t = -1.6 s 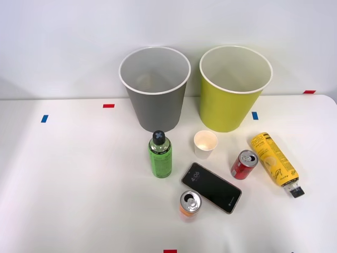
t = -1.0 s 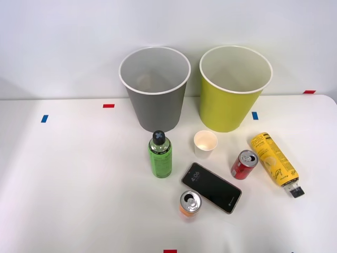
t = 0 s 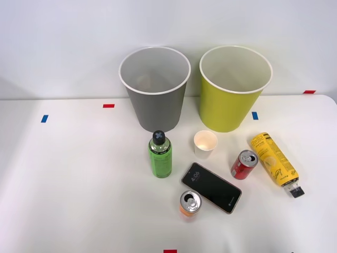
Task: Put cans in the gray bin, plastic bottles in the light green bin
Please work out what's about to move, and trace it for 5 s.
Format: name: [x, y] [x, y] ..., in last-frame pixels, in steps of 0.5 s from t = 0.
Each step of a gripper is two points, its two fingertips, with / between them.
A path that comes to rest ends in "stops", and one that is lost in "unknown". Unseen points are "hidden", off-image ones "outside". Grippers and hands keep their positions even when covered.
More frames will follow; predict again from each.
robot gripper: outside outside outside [263, 233]/[308, 220] [274, 203]/[317, 192] [278, 183]/[317, 173] [279, 169]/[313, 159] [278, 156]/[308, 146] [268, 155]/[296, 144] [258, 152]/[287, 141] [254, 151]/[285, 142]

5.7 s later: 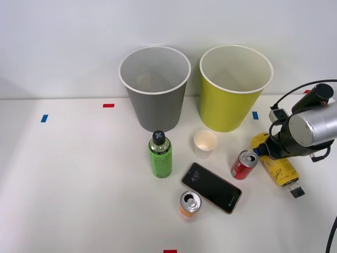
yellow plastic bottle: [276, 162] [279, 161] [281, 159] [305, 154] [323, 144] [309, 108] [297, 61] [284, 32] [261, 28] [243, 39] [235, 62]
robot gripper: [254, 153]/[285, 145] [258, 153]/[285, 145] [262, 152]/[284, 146] [285, 151]/[307, 141] [303, 144]/[325, 131] [288, 102]/[315, 92] [280, 45]/[311, 41] [271, 11]/[300, 11] [249, 10]/[274, 9] [234, 16]/[258, 14] [232, 22]/[260, 17]

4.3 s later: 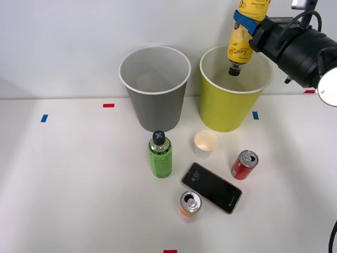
yellow plastic bottle: [246, 29] [239, 51] [231, 74] [224, 92] stops
robot gripper: [235, 14]/[256, 12] [233, 20]/[259, 16] [231, 25]/[262, 19] [234, 36]/[268, 28] [268, 78]/[304, 73] [291, 120]/[330, 123] [282, 160]/[326, 164] [282, 188]/[329, 196] [282, 194]/[330, 203] [286, 216]/[335, 224] outside

